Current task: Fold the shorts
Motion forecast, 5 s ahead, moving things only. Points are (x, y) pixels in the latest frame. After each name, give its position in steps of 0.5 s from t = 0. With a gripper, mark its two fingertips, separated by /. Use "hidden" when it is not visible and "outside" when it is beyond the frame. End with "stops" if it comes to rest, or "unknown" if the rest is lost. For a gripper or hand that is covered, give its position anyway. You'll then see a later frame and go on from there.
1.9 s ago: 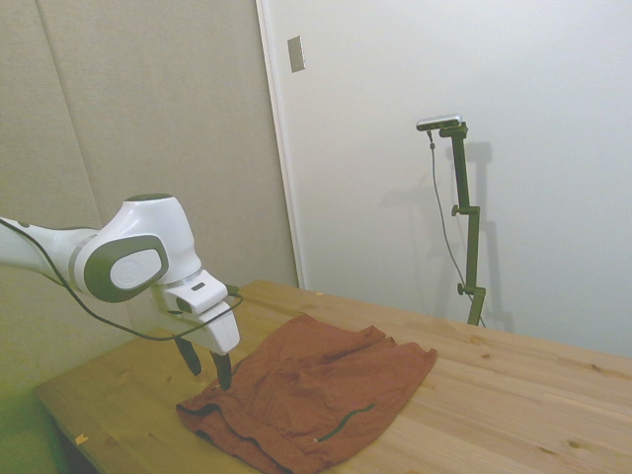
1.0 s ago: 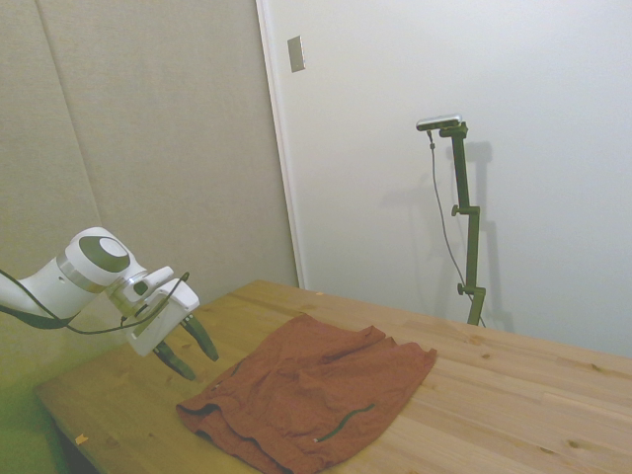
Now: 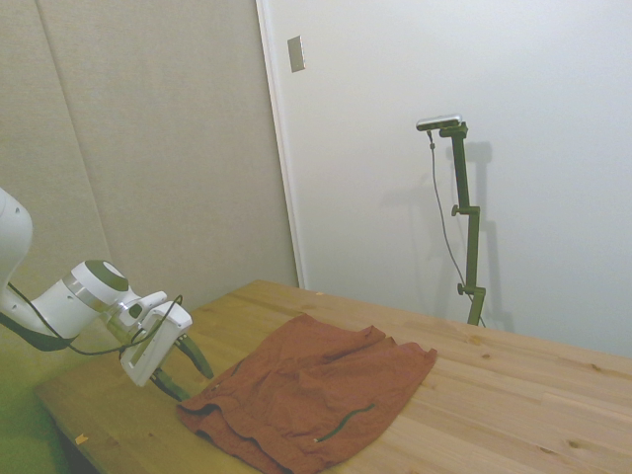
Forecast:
rust-red shorts: (307, 392) (308, 392) (308, 392) (309, 392) (310, 392) (312, 391) (315, 389) (320, 391) (323, 397) stops
gripper: (206, 375)/(187, 398) (216, 379)/(197, 403) (216, 381)/(197, 404) (212, 393)/(200, 407) (210, 399)/(205, 405) (214, 368)/(214, 368) (233, 344)/(233, 344) (248, 342)/(248, 342) (267, 394)/(267, 394) (295, 444)/(295, 444) (308, 449)/(297, 435)

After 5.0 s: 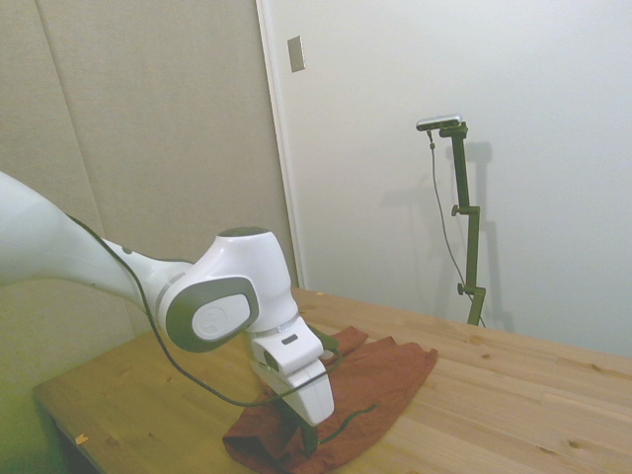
gripper: (310, 448)/(296, 433) (258, 360)/(237, 365) (250, 341)/(231, 362) (265, 348)/(246, 367) (279, 350)/(259, 369) (290, 351)/(270, 369) (288, 358)/(274, 371) (282, 367)/(278, 370) (283, 355)/(283, 355) (309, 337)/(309, 337) (346, 336)/(346, 336)

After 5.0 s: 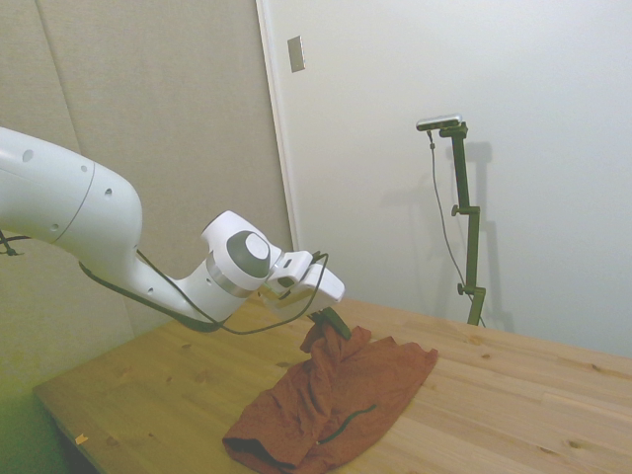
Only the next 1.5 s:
rust-red shorts: (332, 400) (342, 395) (353, 397) (355, 398)
gripper: (346, 336)/(346, 336) (373, 322)/(373, 322) (402, 318)/(401, 318) (423, 320)/(410, 314)

